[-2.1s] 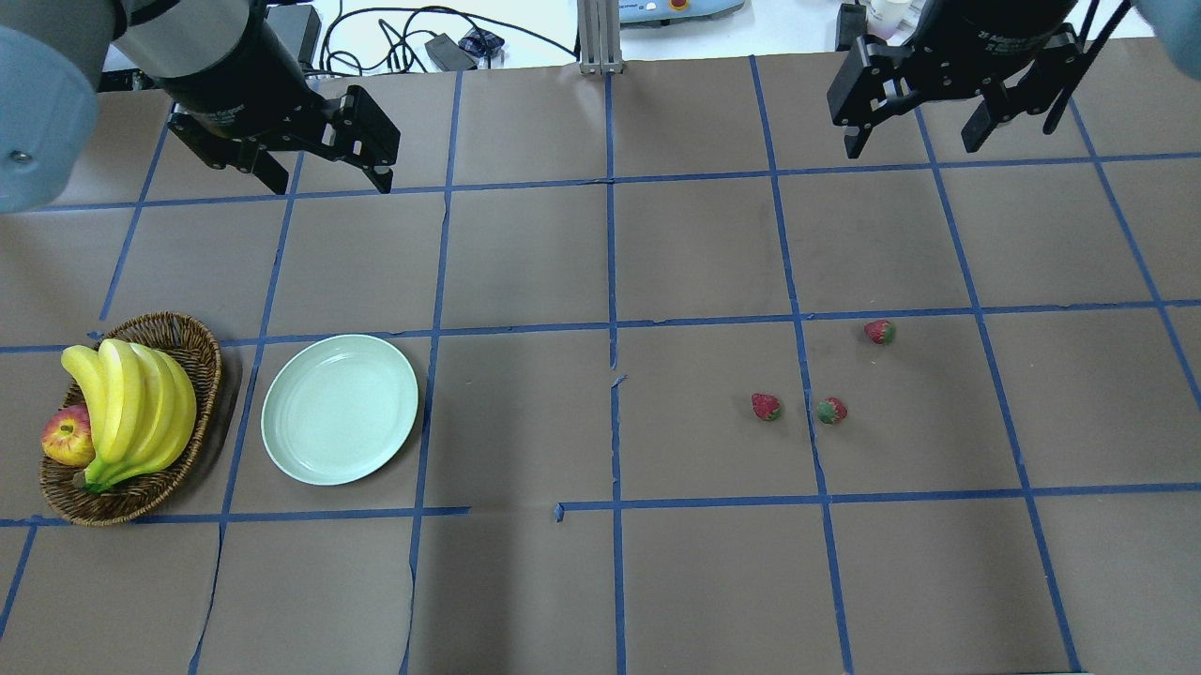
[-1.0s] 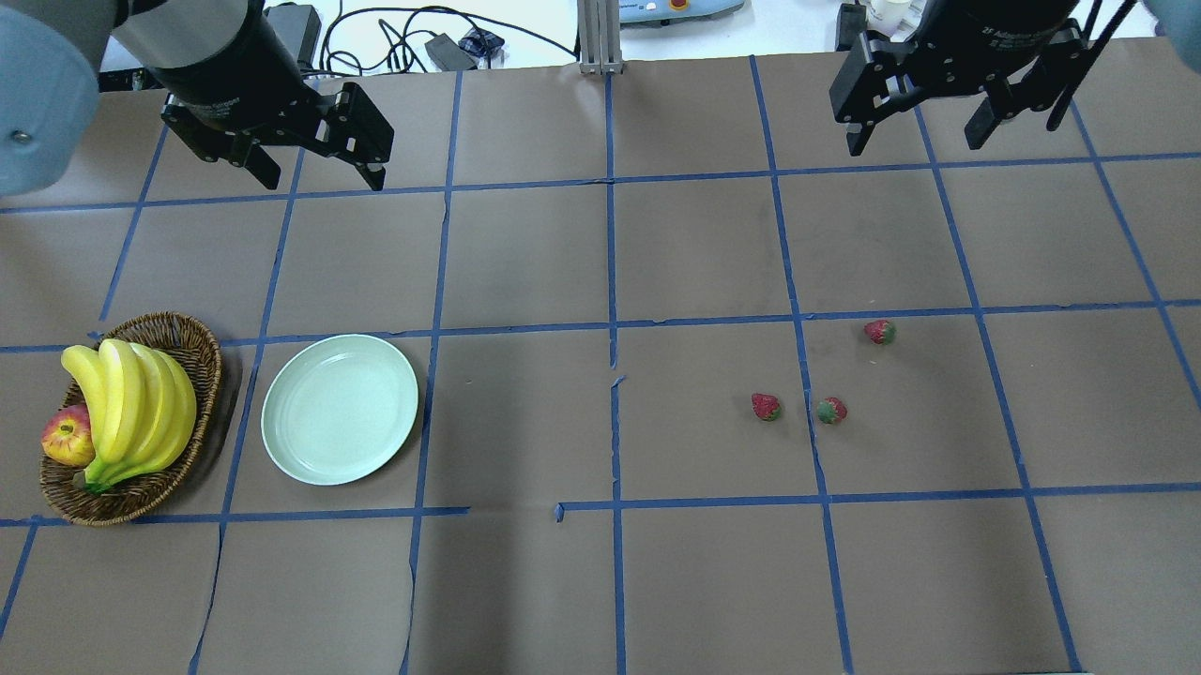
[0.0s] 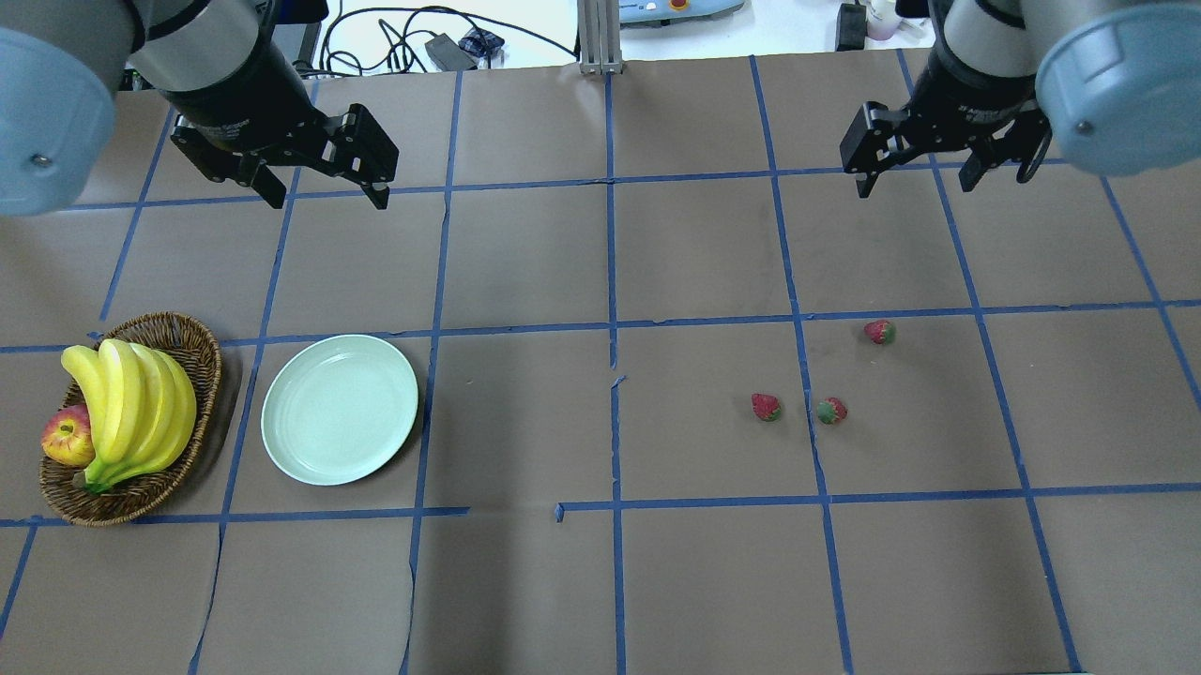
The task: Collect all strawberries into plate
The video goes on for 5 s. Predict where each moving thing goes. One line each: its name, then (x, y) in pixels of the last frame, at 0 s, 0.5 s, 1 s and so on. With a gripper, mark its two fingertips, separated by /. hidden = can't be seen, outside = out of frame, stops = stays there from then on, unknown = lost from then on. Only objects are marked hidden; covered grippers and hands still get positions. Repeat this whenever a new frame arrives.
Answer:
red strawberry: (880, 332) (880, 332) (880, 332) (880, 332) (879, 333) (862, 310) (793, 311) (684, 345) (576, 379) (554, 385) (555, 384)
robot's right gripper: (868, 186)/(963, 181) (875, 282)/(949, 273) (858, 316)/(925, 308) (858, 327)/(914, 320) (859, 332)/(908, 326) (870, 318)/(894, 315) (754, 289)/(779, 290) (602, 340)/(625, 345) (555, 371)/(598, 379) (627, 315)/(693, 332) (772, 344)/(843, 343)

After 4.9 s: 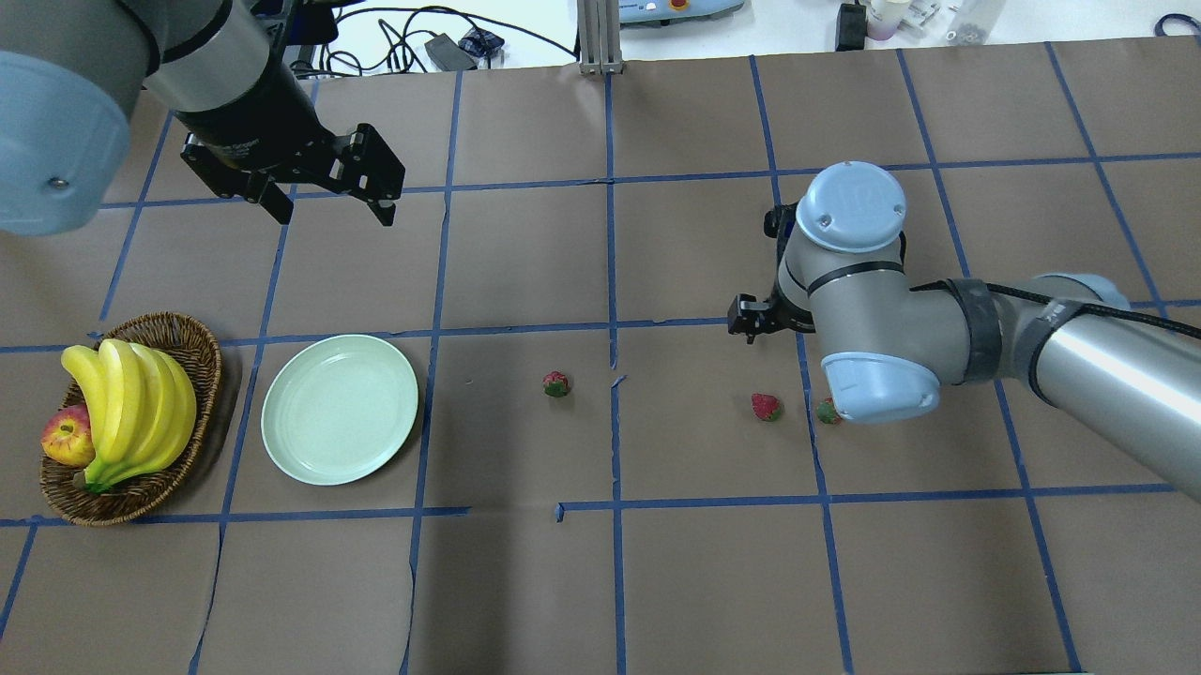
red strawberry: (831, 409) (833, 409) (831, 408) (734, 383) (637, 358) (555, 357) (500, 404) stops
robot's right gripper: (756, 333)/(826, 336) (812, 387)/(883, 382) (827, 414)/(866, 411) (814, 345)/(840, 344) (683, 315)/(708, 319) (525, 356)/(549, 362) (496, 391)/(526, 397) (504, 376)/(572, 388) (662, 391)/(733, 395) (741, 403)/(809, 401) (752, 408)/(789, 407)

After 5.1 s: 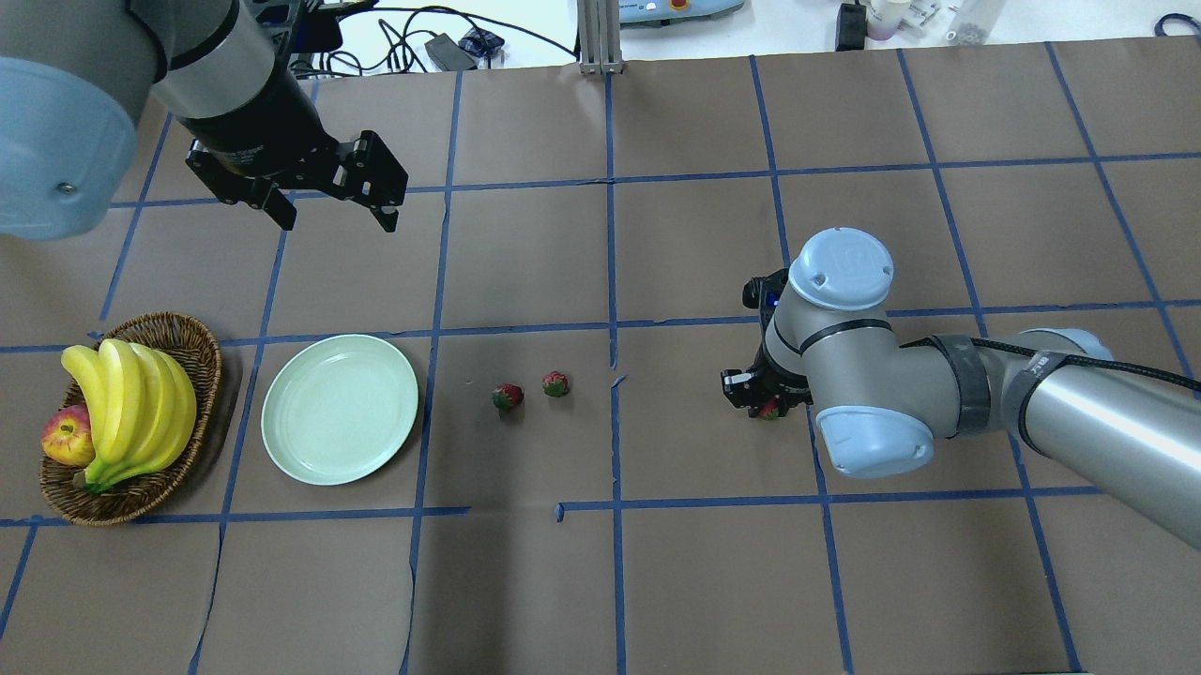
red strawberry: (766, 407) (695, 390) (627, 407) (560, 427) (539, 429) (537, 423) stops
robot's right gripper: (753, 406)/(785, 405) (692, 382)/(717, 384) (572, 430)/(597, 434) (533, 434)/(559, 438) (581, 370)/(648, 383) (725, 324)/(797, 330) (825, 300)/(902, 296) (880, 222)/(967, 218) (858, 177)/(952, 184) (847, 187)/(939, 188) (871, 188)/(974, 184)

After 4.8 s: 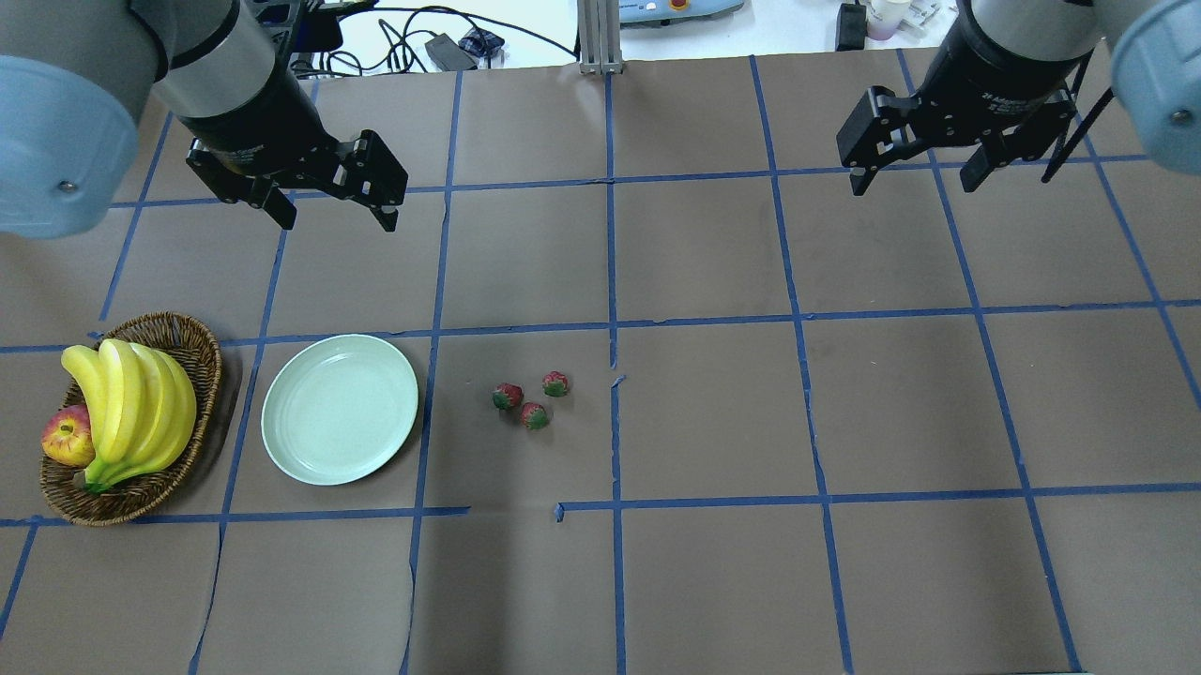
red strawberry: (507, 398) (507, 398) (507, 398) (507, 398) (507, 398) (491, 391) (451, 383) (378, 402) (351, 444) (325, 454) (321, 461)
robot's left gripper: (296, 223)/(390, 223) (318, 230)/(408, 230) (412, 304)/(489, 303) (453, 366)/(520, 364) (469, 386)/(528, 386) (491, 393)/(513, 392) (447, 376)/(469, 378) (367, 388)/(392, 392) (365, 385)/(429, 396) (467, 381)/(535, 388) (511, 400)/(572, 403)

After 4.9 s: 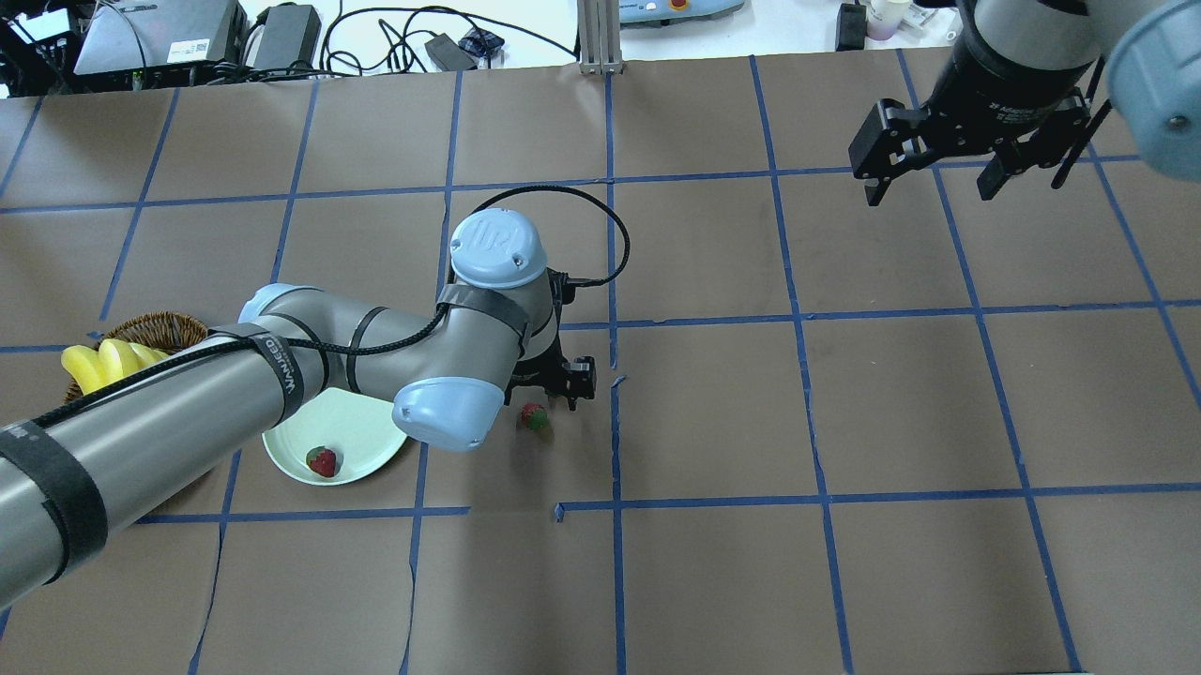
red strawberry: hidden hidden hidden (555, 384) (555, 384) (555, 384) (554, 383) (544, 375) (494, 369) (386, 379) (347, 394)
red strawberry: (535, 418) (532, 416) (507, 414) (403, 413) (379, 428) stops
robot's left gripper: (509, 397)/(571, 401) (520, 408)/(559, 411) (502, 409)/(525, 412) (398, 408)/(422, 413) (353, 404)/(395, 415) (420, 377)/(489, 384) (505, 374)/(571, 369) (535, 381)/(558, 379) (489, 357)/(512, 357) (370, 374)/(393, 378) (317, 375)/(366, 386)

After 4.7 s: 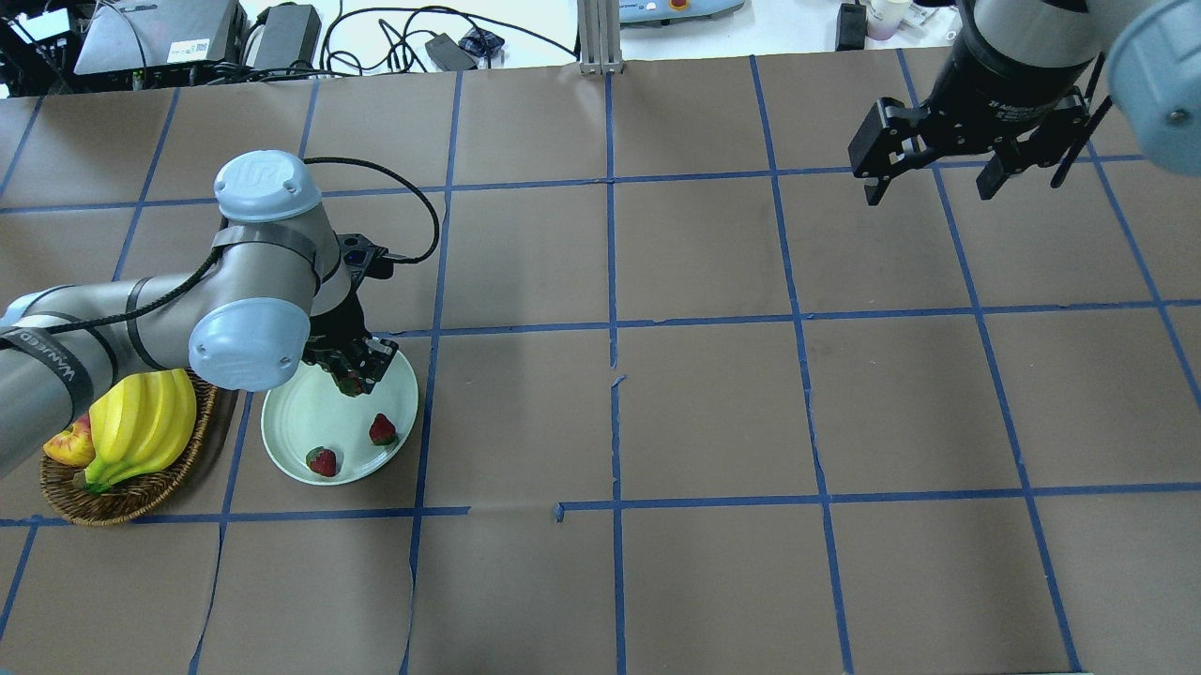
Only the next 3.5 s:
red strawberry: (353, 383) (345, 399) (336, 415) (330, 427) stops
robot's left gripper: (348, 381)/(372, 386) (305, 357)/(371, 372) (286, 236)/(366, 249) (283, 174)/(372, 180) (271, 174)/(364, 175) (269, 198)/(363, 195) (276, 215)/(368, 211) (279, 225)/(371, 221)
robot's right gripper: (874, 196)/(977, 192) (874, 195)/(978, 191) (874, 196)/(978, 192) (869, 196)/(971, 193) (851, 190)/(951, 190) (891, 194)/(996, 186) (895, 195)/(1002, 187) (869, 187)/(973, 188)

